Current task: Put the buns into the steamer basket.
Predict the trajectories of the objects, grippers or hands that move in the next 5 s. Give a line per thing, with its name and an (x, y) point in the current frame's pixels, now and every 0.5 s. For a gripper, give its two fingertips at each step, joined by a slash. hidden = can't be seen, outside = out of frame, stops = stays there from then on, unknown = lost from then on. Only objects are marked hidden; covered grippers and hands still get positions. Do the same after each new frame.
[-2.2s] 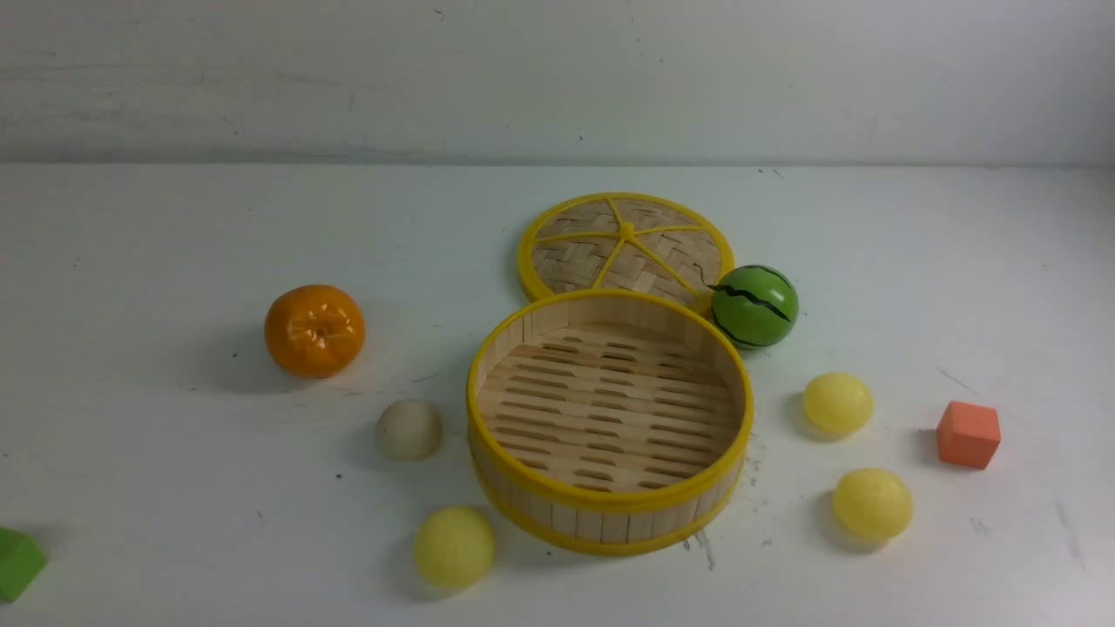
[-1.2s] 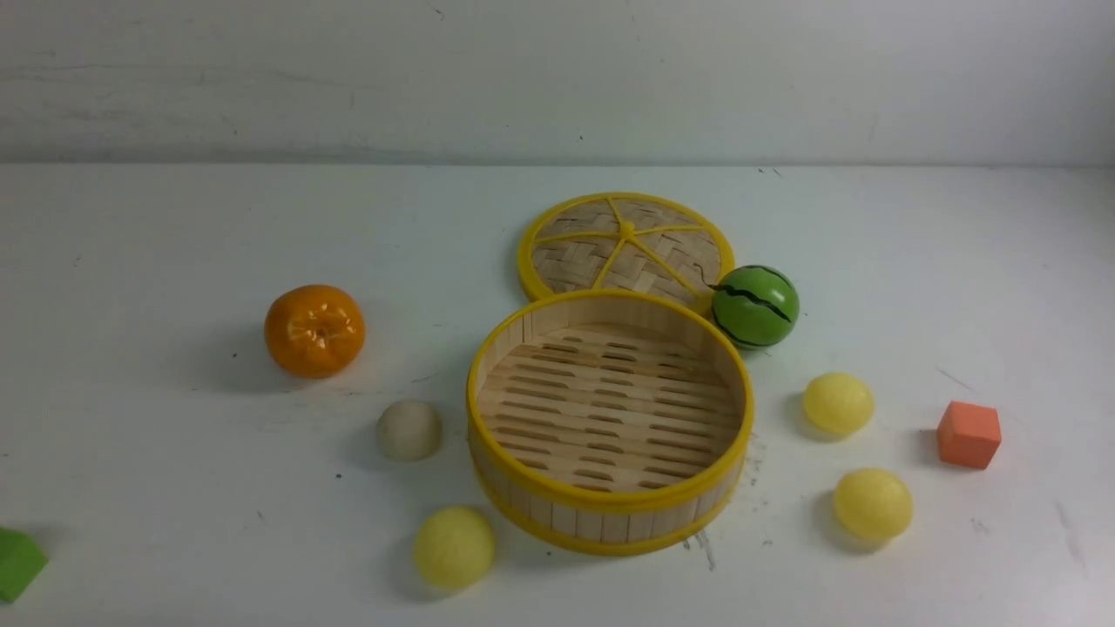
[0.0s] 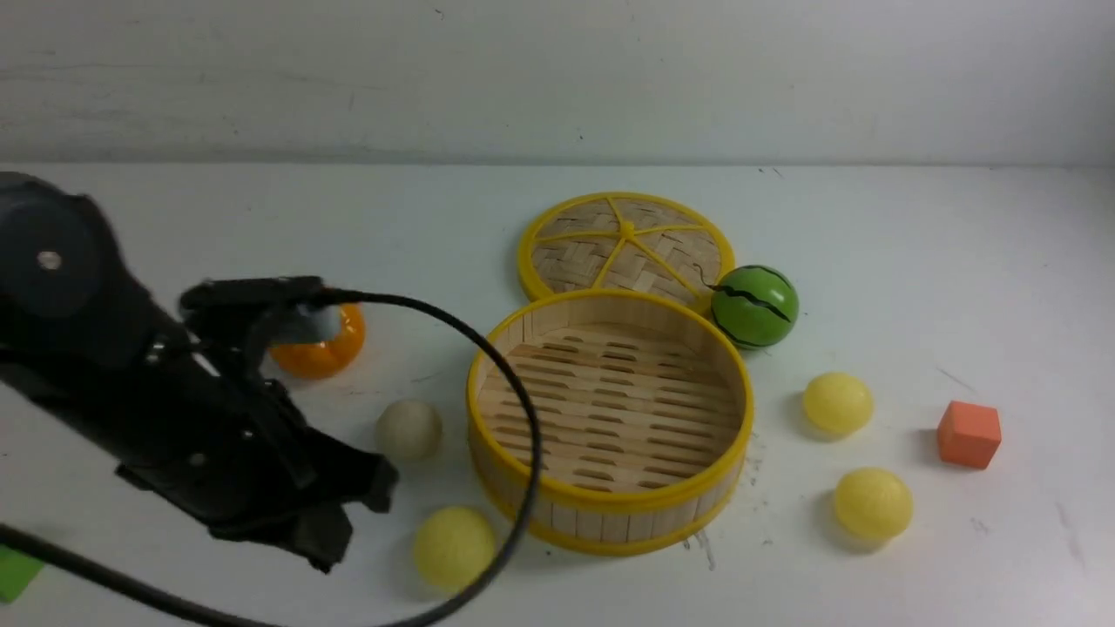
yellow bun: (455, 547) (455, 547) (455, 547) (452, 549) (449, 552) (484, 465) (518, 378) (524, 359) stops
robot's left gripper: (330, 522)/(330, 522) (473, 538)/(474, 538) (469, 494)/(505, 506) (472, 510)/(507, 523) (481, 517)/(481, 517) (562, 303)/(562, 303) (553, 322)/(565, 327) (514, 264)/(553, 278) (422, 392)/(422, 392) (415, 392)/(438, 398) (422, 398)/(447, 404)

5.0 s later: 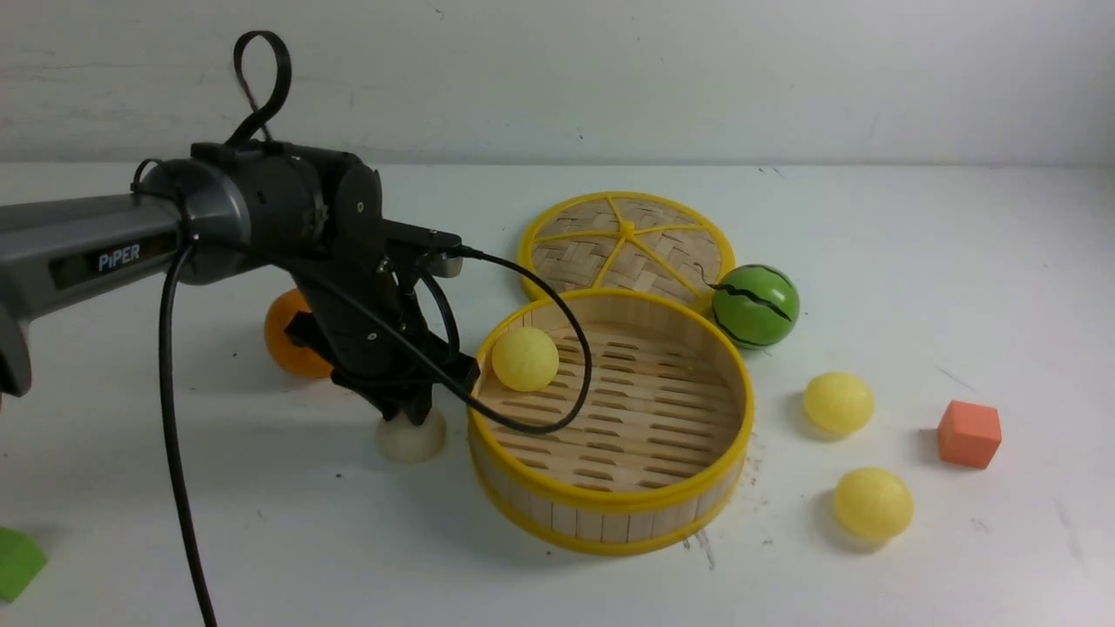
white bun: (411, 432) (401, 420) (514, 432) (552, 440) stops
robot's left gripper: (422, 398)/(447, 404) (427, 389)/(427, 389) (562, 366)/(562, 366) (572, 408)/(580, 411) (530, 296)/(571, 303) (289, 396)/(289, 396) (176, 617)/(176, 617) outside stops
robot's right gripper: outside outside outside outside outside outside outside outside outside (880, 489)/(915, 490) (856, 475)/(889, 475)

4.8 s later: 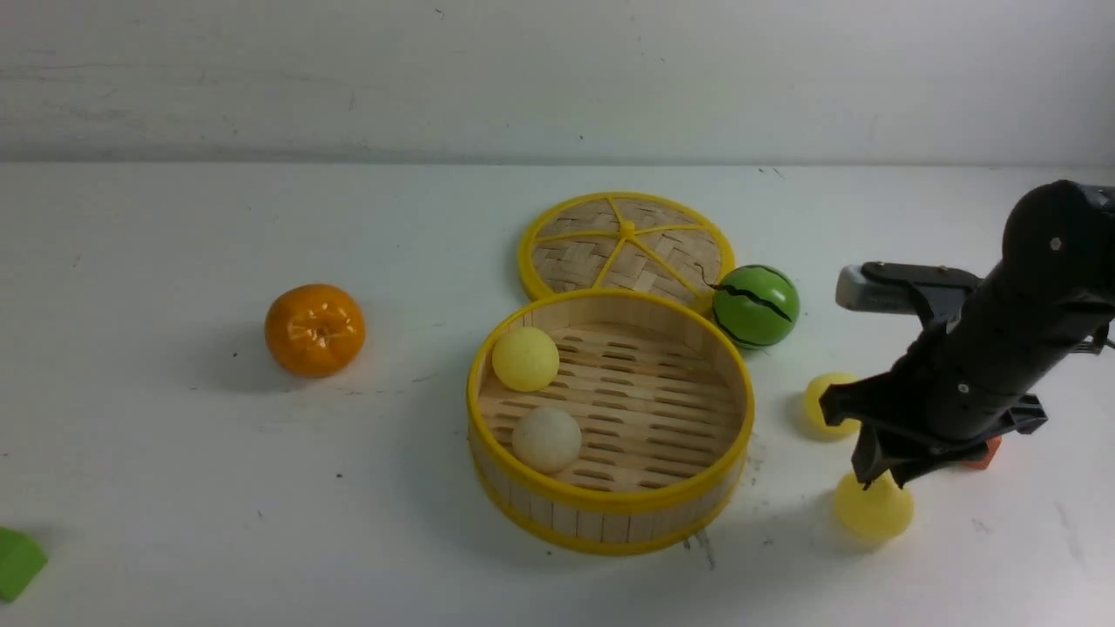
yellow bun: (873, 505) (877, 502) (875, 503) (875, 504) (875, 505) (874, 498) (872, 487) (838, 463) (674, 392) (663, 431) (659, 434)
robot's right gripper: (853, 472)/(887, 473) (862, 474)/(895, 473) (865, 459)/(899, 460) (860, 480)/(894, 481) (858, 486)/(891, 486) (857, 487)/(891, 487) (872, 489)/(876, 489) (860, 442)/(862, 442) (669, 369)/(672, 369) (625, 404)/(683, 393) (818, 349)/(869, 347)

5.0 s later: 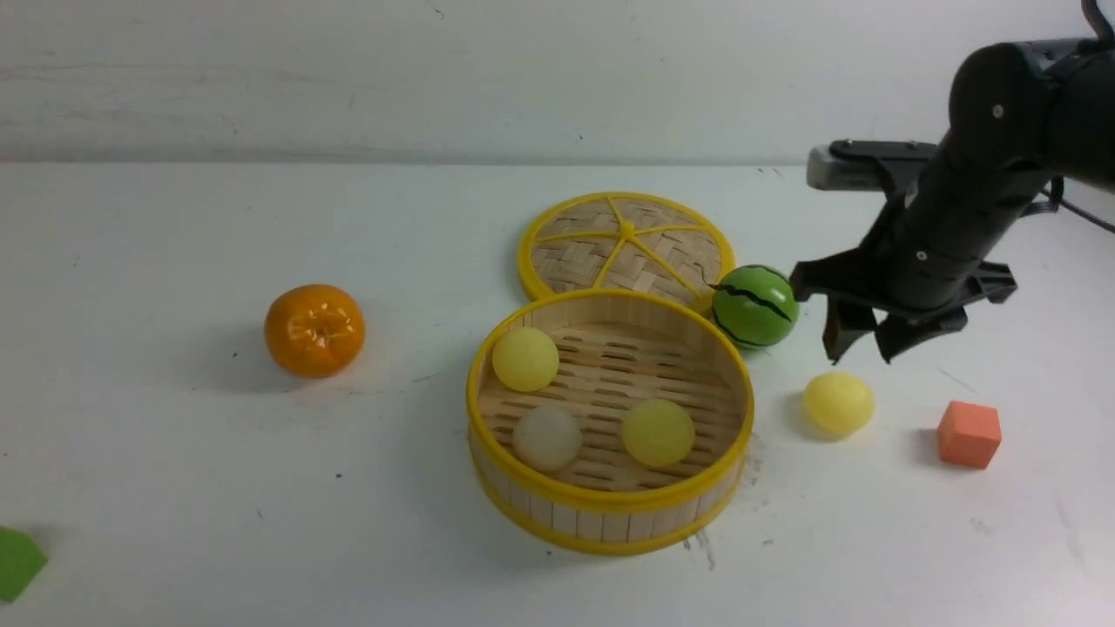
yellow bun: (838, 404) (840, 401) (840, 401) (817, 385) (721, 321) (635, 364) stops
robot's right gripper: (818, 349)/(869, 347) (822, 386)/(855, 387) (824, 382)/(856, 383) (829, 395)/(832, 395) (709, 300)/(711, 300) (620, 353)/(647, 346) (730, 309)/(794, 296) (945, 368)/(945, 368) outside outside outside

